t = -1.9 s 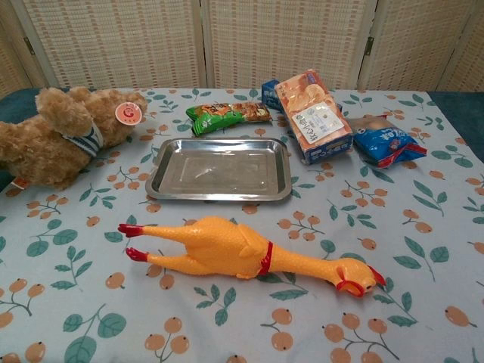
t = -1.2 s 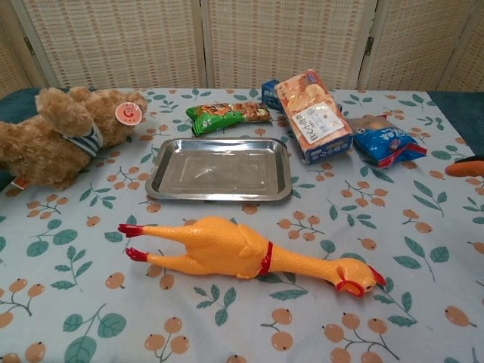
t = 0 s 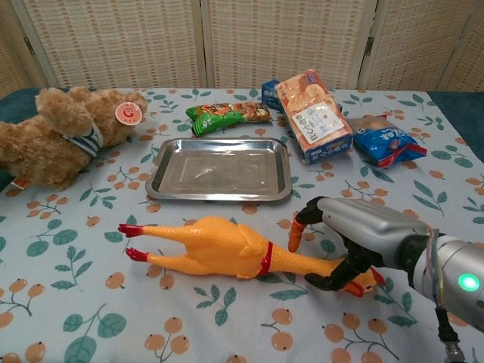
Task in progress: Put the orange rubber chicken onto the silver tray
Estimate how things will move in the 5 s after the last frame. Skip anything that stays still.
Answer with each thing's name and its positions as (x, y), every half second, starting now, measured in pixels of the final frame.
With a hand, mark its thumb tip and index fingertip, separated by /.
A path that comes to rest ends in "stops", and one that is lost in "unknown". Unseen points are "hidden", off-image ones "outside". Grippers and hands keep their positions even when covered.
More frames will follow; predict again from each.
orange rubber chicken: (247, 255) (247, 256) (242, 240) (239, 203) (204, 182) (177, 168) (155, 161) (153, 169) (155, 168) (157, 170) (159, 176)
left robot hand: outside outside outside outside (23, 203)/(58, 114) (85, 199)/(109, 116) (118, 202)/(134, 130) (122, 187)/(129, 145) (123, 186)/(129, 146) (125, 191)/(134, 141) (128, 202)/(144, 140)
right robot hand: (306, 278)/(292, 250) (311, 280)/(304, 256) (309, 245)/(306, 225) (308, 198)/(302, 180) (275, 180)/(271, 159) (247, 172)/(247, 150) (223, 166)/(224, 144) (220, 171)/(222, 149) (226, 166)/(228, 146) (230, 166)/(231, 146) (232, 168)/(232, 149)

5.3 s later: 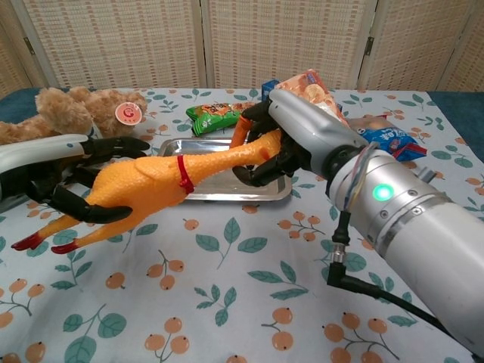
orange rubber chicken: (161, 181) (162, 172) (161, 170) (168, 167) (187, 151) (222, 138) (239, 141) (218, 162) (229, 168) (235, 159) (237, 148)
silver tray: (220, 169) (220, 169) (220, 169) (220, 169) (220, 169) (220, 169) (220, 169) (219, 169) (211, 167) stops
left robot hand: (131, 210)/(149, 146) (132, 190)/(138, 150) (131, 187)/(137, 147) (132, 176)/(151, 115) (105, 144)/(132, 87) (38, 117)/(58, 57) outside outside outside outside outside
right robot hand: (234, 169)/(234, 150) (235, 166)/(236, 147) (235, 166)/(237, 147) (247, 169)/(256, 149) (263, 160)/(277, 141) (287, 143)/(301, 126) (297, 146)/(310, 128) (270, 164)/(276, 112) (279, 160)/(280, 89) (276, 144)/(278, 71) (266, 127)/(272, 55)

